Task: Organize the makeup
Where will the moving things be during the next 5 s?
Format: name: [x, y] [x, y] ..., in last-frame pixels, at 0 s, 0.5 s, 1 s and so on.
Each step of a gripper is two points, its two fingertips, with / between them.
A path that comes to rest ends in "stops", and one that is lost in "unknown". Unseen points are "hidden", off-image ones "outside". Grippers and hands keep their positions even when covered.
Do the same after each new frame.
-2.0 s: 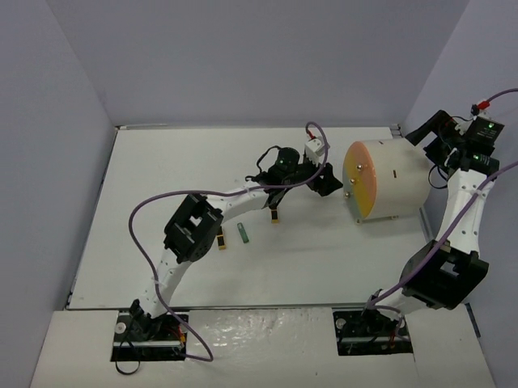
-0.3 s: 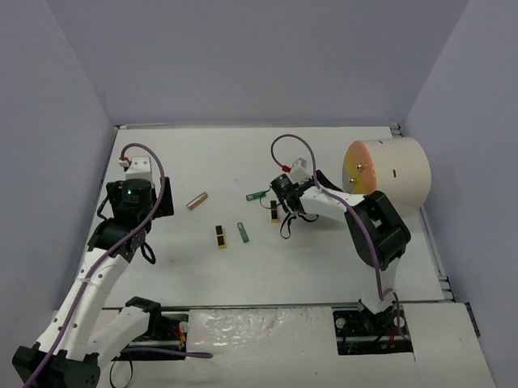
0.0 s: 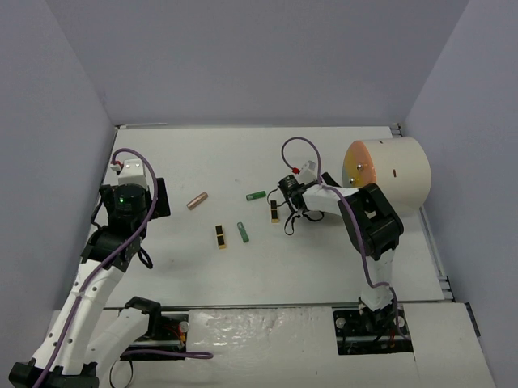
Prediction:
gray-green organizer drawer: [356, 192] [356, 192] [357, 192] [355, 192] [344, 192] [339, 192] stops
robot's right gripper: [340, 201]/[350, 194] [344, 201]/[350, 196] [345, 195]/[350, 191] [345, 194]/[348, 192] [322, 194]/[326, 191] [317, 195]/[321, 192] [314, 197]/[318, 195] [305, 195]/[313, 191] [276, 195]/[297, 190] [261, 208]/[279, 207] [270, 211]/[276, 210]

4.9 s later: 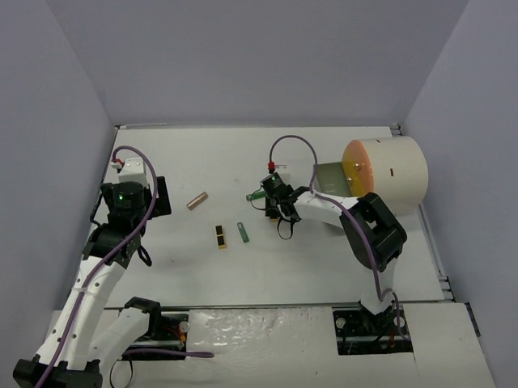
black and gold lipstick: [274, 212] hidden hidden [326, 200] stops
robot's right gripper: [269, 211]/[276, 211] [298, 183]/[305, 182] [329, 181]/[336, 180] [326, 186]/[336, 185] [297, 168]/[317, 164] [233, 216]/[250, 209] [234, 231]/[243, 227] [240, 229]/[244, 228] [284, 184]/[288, 183] [329, 180]/[333, 180] [326, 187]/[336, 186]

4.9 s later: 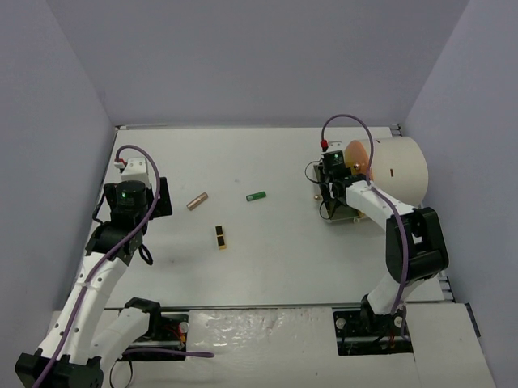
black and gold lipstick: [220, 237] [220, 237] [220, 237] [220, 237] hidden hidden hidden hidden [332, 197] hidden hidden
robot's right gripper: [328, 187]/[334, 187] [318, 182]/[329, 181] [241, 198]/[257, 194] [212, 238]/[226, 231] [224, 232]/[229, 229] [295, 182]/[301, 180] [327, 183]/[334, 182] [327, 190]/[337, 189] [316, 179]/[331, 177] [264, 181]/[279, 169] [249, 201]/[258, 187]

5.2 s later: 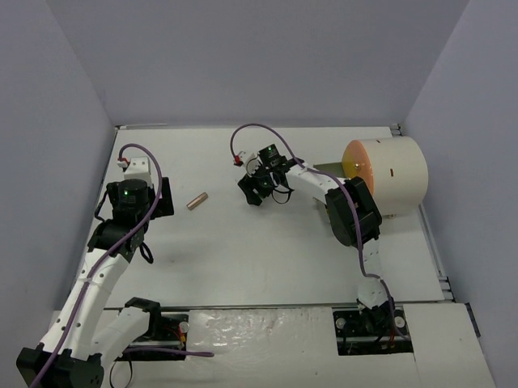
green lip balm tube: [256, 196] hidden hidden hidden [346, 201] [346, 201] [346, 201] [346, 201] hidden hidden hidden
rose gold lipstick tube: [197, 200] [197, 200] [197, 200] [197, 200] [197, 200] [197, 200] [197, 200] [205, 202] [252, 191] hidden [291, 188]
robot's left gripper: [131, 202]/[165, 199] [131, 202]/[165, 199] [131, 202]/[165, 199] [132, 202]/[166, 199] [142, 204]/[174, 202] [172, 199]/[200, 202] [190, 198]/[209, 201] [204, 205]/[208, 205] [249, 194]/[253, 196] [286, 201]/[290, 203] [290, 193]/[294, 196]
robot's right gripper: [249, 203]/[258, 190] [252, 205]/[255, 201] [291, 189]/[295, 186] [327, 189]/[332, 188] [325, 189]/[338, 187] [314, 176]/[341, 172] [315, 180]/[343, 173] [310, 185]/[338, 178] [293, 184]/[314, 182] [280, 186]/[298, 185] [287, 185]/[294, 185]

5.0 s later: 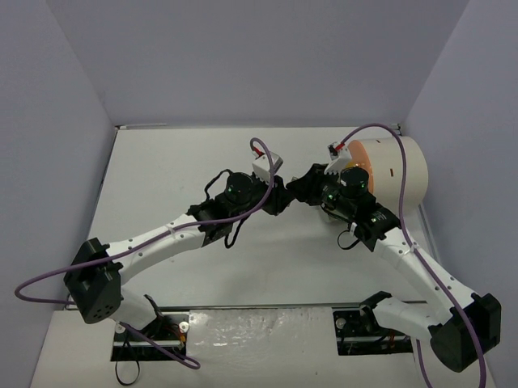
gray-green organizer drawer: [335, 192] [335, 192] [335, 192] [335, 192] [335, 192] [335, 192] [335, 192] [336, 191] [341, 188] [347, 186] [346, 185]
rose gold lipstick tube: [291, 188] [309, 193] [328, 204] [330, 202] [329, 200] [329, 200] [329, 200] [331, 198] [336, 194] hidden hidden
robot's left gripper: [290, 193]/[294, 195] [276, 188]/[301, 200] [240, 204]/[267, 214] [230, 209]/[257, 219] [232, 211]/[260, 221] [268, 188]/[292, 201] [287, 190]/[308, 204] [299, 184]/[318, 200] [311, 179]/[330, 194] [325, 178]/[341, 192] [310, 181]/[329, 194]
robot's right gripper: [287, 185]/[293, 184] [304, 185]/[310, 185] [328, 187]/[334, 186] [327, 191]/[336, 190] [319, 167]/[345, 166] [401, 130]/[435, 145] [408, 139]/[429, 159] [402, 138]/[421, 157] [396, 144]/[412, 162] [393, 144]/[410, 162] [394, 138]/[414, 155]

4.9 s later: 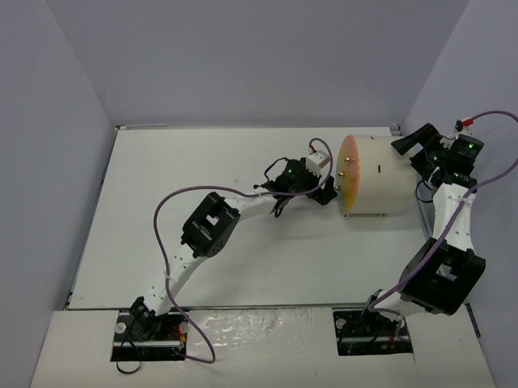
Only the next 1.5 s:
robot's left gripper: [319, 181]/[336, 195] [263, 149]/[288, 156] [151, 158]/[188, 157] [97, 208]/[138, 203]
robot's right gripper: [393, 143]/[411, 161] [407, 130]/[437, 144] [390, 161]/[430, 166] [387, 173]/[429, 176]

